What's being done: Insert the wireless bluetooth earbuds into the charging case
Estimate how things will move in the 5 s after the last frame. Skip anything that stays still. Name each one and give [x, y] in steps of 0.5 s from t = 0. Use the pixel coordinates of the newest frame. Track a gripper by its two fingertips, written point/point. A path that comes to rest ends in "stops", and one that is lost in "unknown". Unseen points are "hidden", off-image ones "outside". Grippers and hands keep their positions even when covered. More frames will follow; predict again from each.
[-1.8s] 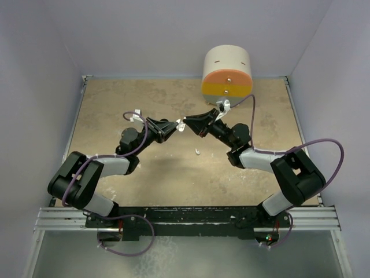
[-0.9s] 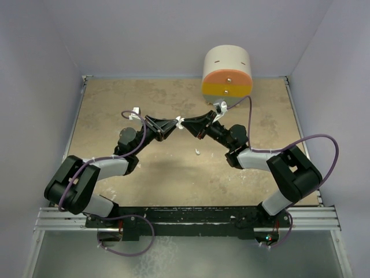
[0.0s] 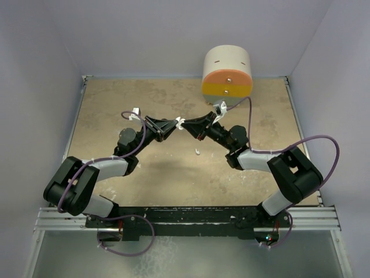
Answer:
white charging case: [180, 123] [180, 124] [180, 125] [180, 125] [180, 125] [180, 123] [180, 123] [181, 125] [182, 126] [182, 128] [184, 130]
white earbud: [182, 122] [182, 122] [183, 123] [183, 123] [183, 123] [182, 122] [183, 121] [183, 123] [184, 124] [184, 126] [186, 128]
robot's left gripper: [177, 123]/[177, 121] [177, 123]/[177, 122] [177, 124]/[177, 123] [177, 124]/[177, 123] [177, 125]/[177, 123] [176, 123]/[176, 121] [177, 123]/[177, 121] [178, 124]/[178, 122] [178, 125]/[178, 123] [179, 127]/[179, 125] [180, 129]/[181, 128]
robot's right gripper: [182, 122]/[183, 121] [183, 123]/[184, 121] [183, 123]/[185, 121] [183, 123]/[185, 122] [182, 124]/[190, 116] [194, 105]/[209, 104] [193, 115]/[208, 113] [184, 119]/[199, 116] [186, 120]/[201, 117] [189, 122]/[205, 119] [190, 127]/[205, 123]

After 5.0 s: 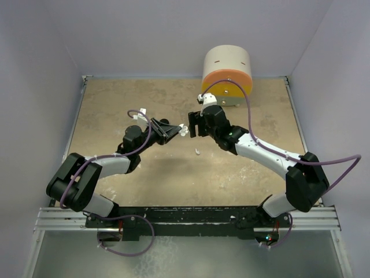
white charging case: [184, 130] [183, 129] [185, 128] [185, 129] [184, 126] [171, 126] [165, 128] stops
white earbud: [186, 129] [185, 127] [187, 126] [187, 127] [186, 125] [173, 125] [166, 126] stops
robot's left gripper: [180, 129]/[181, 128] [180, 129]/[181, 127] [182, 127]/[182, 126] [182, 128]/[183, 127] [181, 125]/[182, 124] [167, 129]/[167, 127] [162, 128]/[162, 126] [162, 128]/[162, 127] stops
robot's right gripper: [189, 127]/[205, 123] [188, 129]/[203, 123] [189, 131]/[203, 125] [188, 132]/[202, 126] [191, 131]/[205, 126] [195, 138]/[209, 134] [196, 154]/[210, 150] [194, 154]/[208, 151] [188, 151]/[200, 147] [181, 157]/[192, 151] [179, 160]/[190, 153]

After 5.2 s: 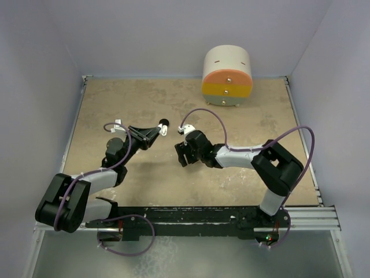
robot's right gripper: [179, 160]/[190, 153] [181, 160]/[193, 155] [185, 162]/[197, 156] [184, 149]/[195, 145] [188, 145]/[202, 142] [188, 146]/[200, 142] [192, 152]/[204, 149] [192, 150]/[203, 148] [193, 152]/[203, 150] stops

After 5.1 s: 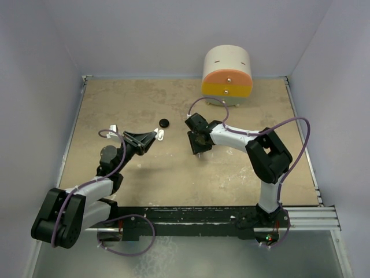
white charging case: [160, 134] [159, 136] [159, 136] [162, 133] [171, 128] [183, 127] [186, 126] [187, 125] stops
white earbud: [161, 132] [161, 133] [161, 134] [163, 131] [173, 127] [185, 125] [188, 125] [189, 124] stops
white earbud: [198, 154] [199, 154] [199, 154] hidden hidden [195, 113] [191, 114] [189, 116] [189, 119] stops
robot's left gripper: [156, 134]/[155, 133] [155, 135]/[155, 134] [155, 135]/[155, 134] [157, 136]/[157, 134] [170, 126]/[170, 124] [181, 126]/[181, 124] [183, 126]/[183, 124] [184, 125]/[184, 122] [184, 123]/[184, 121] stops
robot's right gripper: [195, 153]/[201, 151] [197, 152]/[201, 151] [198, 152]/[200, 152] [193, 131]/[196, 131] [196, 114]/[199, 113] [193, 111]/[195, 110] [189, 113]/[191, 111] [188, 117]/[190, 115] stops

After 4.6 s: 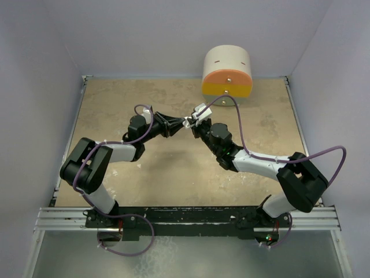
white charging case: [187, 123] [188, 123] [188, 123] [187, 123] [187, 123] [187, 122] [187, 121] [186, 123] [181, 124] [178, 121] [182, 120]
white earbud: [189, 122] [189, 122] [190, 122] [189, 122] [189, 122] hidden hidden hidden [183, 123] [179, 119] [183, 118]
white earbud: [189, 120] [189, 120] [189, 120] [189, 121] [188, 121] [188, 122] hidden hidden [181, 127] [178, 123] [183, 122]
robot's left gripper: [185, 122]/[185, 120] [185, 121]/[185, 119] [185, 122]/[185, 120] [185, 122]/[185, 120] [185, 122]/[185, 120] [186, 121]/[186, 119] [186, 119]/[185, 117] [184, 123]/[185, 121] [177, 122]/[178, 120] [174, 119]/[174, 117] [178, 120]/[178, 117]
robot's right gripper: [188, 118]/[190, 116] [188, 118]/[190, 117] [188, 120]/[190, 118] [187, 120]/[189, 118] [187, 120]/[189, 119] [185, 120]/[189, 118] [183, 122]/[190, 118] [192, 110]/[206, 105] [196, 121]/[212, 118] [186, 136]/[205, 128] [177, 136]/[196, 129]

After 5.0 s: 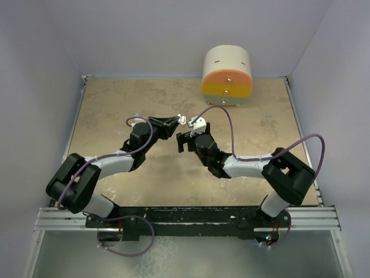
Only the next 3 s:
white charging case: [182, 120] [181, 121] [179, 123] [188, 121] [198, 118] stops
robot's left gripper: [178, 120]/[178, 117] [175, 124]/[175, 122] [174, 127]/[174, 125] [186, 120]/[187, 119] [196, 115]/[197, 113] [193, 117]/[199, 113] [156, 97]/[166, 90]
robot's right gripper: [177, 137]/[196, 130] [177, 130]/[196, 124] [184, 127]/[204, 125] [206, 118]/[226, 122] [209, 120]/[229, 124] stops

